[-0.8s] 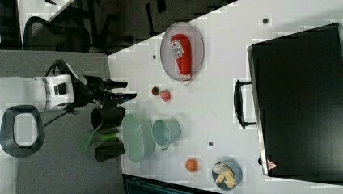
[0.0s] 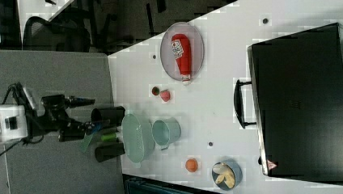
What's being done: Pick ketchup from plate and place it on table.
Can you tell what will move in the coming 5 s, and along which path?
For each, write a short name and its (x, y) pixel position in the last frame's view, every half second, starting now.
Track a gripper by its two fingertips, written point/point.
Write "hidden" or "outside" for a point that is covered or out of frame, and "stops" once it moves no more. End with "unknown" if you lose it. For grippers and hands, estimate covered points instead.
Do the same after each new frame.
red ketchup bottle: (182, 57) (182, 57) (182, 57) (182, 56) (183, 56) (183, 55) (181, 54) (158, 58) (140, 70) (158, 90) (182, 105)
black robot gripper: (95, 101)/(109, 124) (128, 91)/(138, 104) (162, 80)/(168, 84) (178, 72)/(183, 73) (183, 67)/(188, 67) (188, 61)/(192, 61) (187, 59)/(191, 59) (164, 65)/(168, 65) (146, 77)/(150, 77) (163, 97)/(168, 98) (186, 112)/(191, 113)

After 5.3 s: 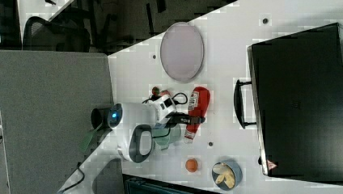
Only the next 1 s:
red ketchup bottle: (197, 113) (201, 114) (206, 115)
black robot gripper: (200, 118)/(205, 120) (172, 112)/(182, 118) (144, 105)/(159, 116)

